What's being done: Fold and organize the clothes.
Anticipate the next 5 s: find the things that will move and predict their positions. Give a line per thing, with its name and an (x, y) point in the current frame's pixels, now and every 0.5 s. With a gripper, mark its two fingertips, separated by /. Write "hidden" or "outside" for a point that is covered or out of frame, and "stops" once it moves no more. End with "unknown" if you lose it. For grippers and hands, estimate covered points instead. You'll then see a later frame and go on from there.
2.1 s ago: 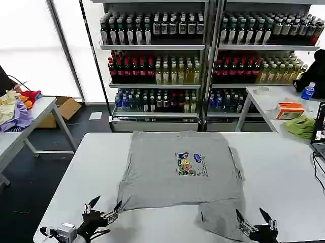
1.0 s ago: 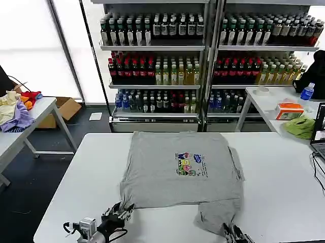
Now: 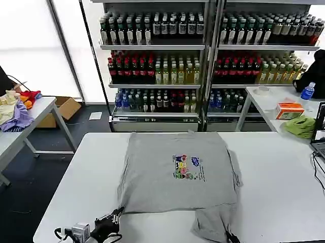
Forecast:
grey printed T-shirt: (181, 179) (178, 184) (179, 176) (179, 167) (179, 167) (179, 167) (178, 167) (178, 167) (175, 172) (170, 182) (167, 190)
robot's left gripper: (122, 209)/(123, 209) (116, 216)/(117, 216) (122, 197)/(123, 197) (120, 174)/(134, 177) (109, 170)/(125, 173) (112, 181)/(128, 185) (120, 186)/(123, 187) (122, 188)/(122, 188) (118, 194)/(118, 194) (96, 217)/(114, 219) (86, 217)/(106, 219)
robot's right gripper: (227, 232)/(227, 232) (229, 233)/(229, 233) (234, 192)/(234, 192) (226, 169)/(237, 170) (219, 162)/(237, 163) (227, 182)/(245, 183) (231, 192)/(231, 192) (228, 195)/(228, 195) (225, 197)/(225, 197) (219, 214)/(237, 213) (223, 208)/(243, 205)

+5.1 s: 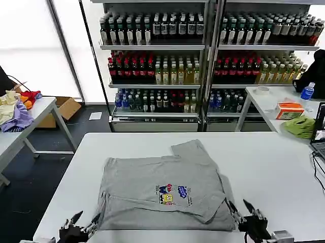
grey printed T-shirt: (167, 192) (166, 192) (166, 192) (166, 192) (165, 192) (165, 191) (165, 190) (165, 194) (165, 200) (165, 203) (165, 205)
robot's left gripper: (82, 212)/(103, 215) (92, 178)/(109, 183) (105, 159)/(119, 164) (108, 157)/(121, 161) (112, 161)/(112, 161) (113, 162)/(113, 162) (111, 157)/(111, 157) (105, 158)/(105, 158) (101, 180)/(101, 180) (90, 191)/(107, 198) (85, 200)/(103, 202)
robot's right gripper: (225, 201)/(246, 198) (210, 156)/(225, 152) (197, 136)/(210, 132) (194, 144)/(206, 140) (195, 145)/(195, 145) (193, 145)/(193, 145) (195, 138)/(195, 138) (203, 144)/(203, 144) (213, 168)/(213, 168) (212, 188)/(230, 185) (217, 185)/(236, 181)

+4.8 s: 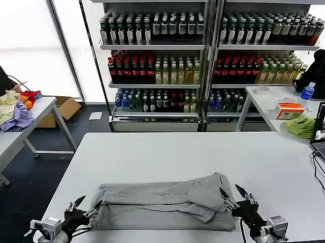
grey printed T-shirt: (165, 205) (165, 205) (165, 205) (157, 204) (138, 202) (124, 200) (127, 200) (130, 199) stops
robot's left gripper: (86, 197)/(104, 202) (87, 201)/(106, 201) (97, 203)/(109, 201) (110, 206)/(110, 205) (104, 202)/(104, 202) (56, 182)/(56, 182) (62, 161)/(62, 161) (118, 173)/(118, 173) (142, 189)/(158, 194) (145, 185)/(161, 190) (107, 179)/(124, 181)

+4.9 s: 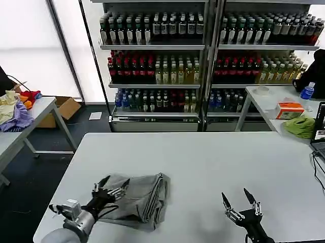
grey printed T-shirt: (131, 201) (131, 201) (131, 201) (131, 201) (131, 201) (122, 197) (88, 185) (79, 178) (107, 180) (116, 182) (125, 184)
robot's left gripper: (115, 177)/(132, 179) (91, 185)/(108, 185) (96, 191)/(113, 190) (110, 192)/(111, 192) (116, 193)/(116, 193) (110, 187)/(110, 187) (66, 173)/(67, 173) (60, 159)/(61, 159) (121, 173)/(133, 172) (146, 172)/(160, 168) (107, 157)/(121, 153)
robot's right gripper: (222, 192)/(241, 188) (221, 192)/(240, 188) (220, 193)/(239, 189) (221, 194)/(240, 190) (221, 193)/(240, 189) (222, 192)/(241, 188) (221, 191)/(239, 187) (222, 192)/(241, 188) (226, 193)/(245, 190) (214, 190)/(232, 188) (169, 182)/(185, 179)

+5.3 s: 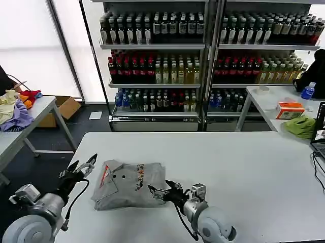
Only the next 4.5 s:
grey printed T-shirt: (131, 185) (137, 186) (143, 186) (149, 186) (159, 186) (168, 186) stops
robot's left gripper: (84, 160)/(99, 154) (70, 166)/(85, 159) (65, 171)/(81, 164) (63, 172)/(79, 164) (66, 172)/(81, 164) (67, 172)/(82, 164) (71, 171)/(86, 164) (71, 172)/(86, 165) (75, 173)/(92, 167) (80, 176)/(98, 174)
robot's right gripper: (149, 186)/(164, 181) (156, 185)/(156, 185) (152, 186)/(152, 186) (169, 185)/(169, 185) (186, 183)/(201, 179) (174, 174)/(189, 168) (175, 184)/(190, 178) (188, 169)/(206, 164) (236, 159)/(255, 158) (268, 170)/(290, 172)

